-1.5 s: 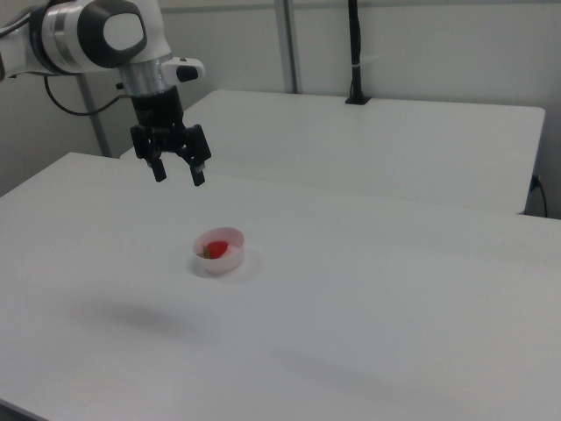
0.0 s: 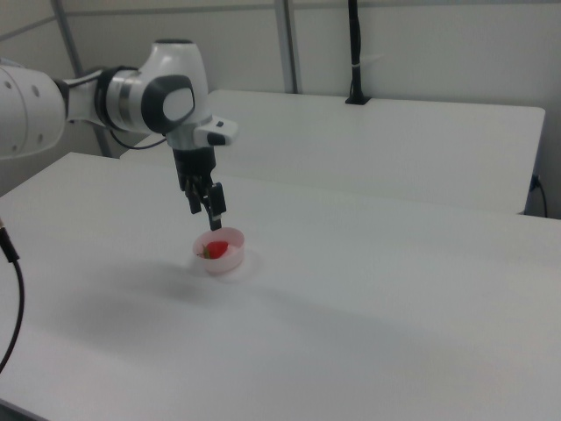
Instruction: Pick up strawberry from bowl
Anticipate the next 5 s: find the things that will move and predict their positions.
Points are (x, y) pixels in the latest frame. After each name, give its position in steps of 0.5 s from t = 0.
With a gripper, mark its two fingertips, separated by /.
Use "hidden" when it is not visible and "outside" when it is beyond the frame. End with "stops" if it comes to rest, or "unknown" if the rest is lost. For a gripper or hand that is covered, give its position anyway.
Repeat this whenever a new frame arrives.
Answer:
gripper: (217, 228)/(198, 212) (219, 248)/(211, 232) (220, 259)/(214, 241) (222, 266)/(217, 250) (226, 258)/(222, 246) (223, 261)/(217, 245) (220, 268)/(212, 247) (219, 267)/(214, 255) (220, 257)/(215, 246) (217, 258)/(209, 243) (211, 267)/(205, 256)

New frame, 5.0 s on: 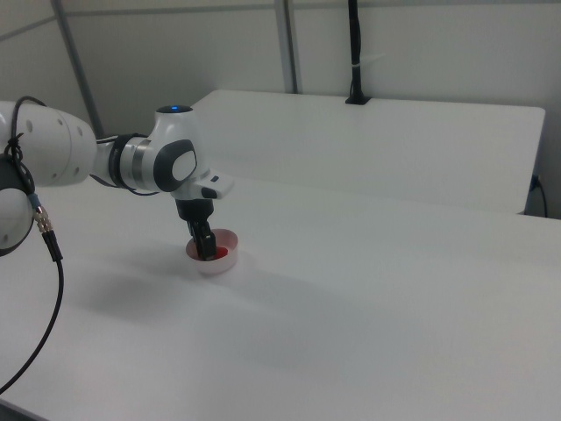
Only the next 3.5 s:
red strawberry: (213, 253) (212, 253) (212, 253) (212, 253) (213, 250) (215, 242) (224, 240) (294, 287)
gripper: (211, 267)/(205, 256) (214, 260)/(207, 250) (215, 258)/(204, 242) (217, 265)/(207, 251) (216, 263)/(210, 254) (216, 252)/(209, 243) (230, 244)/(219, 238) (301, 274)/(285, 269)

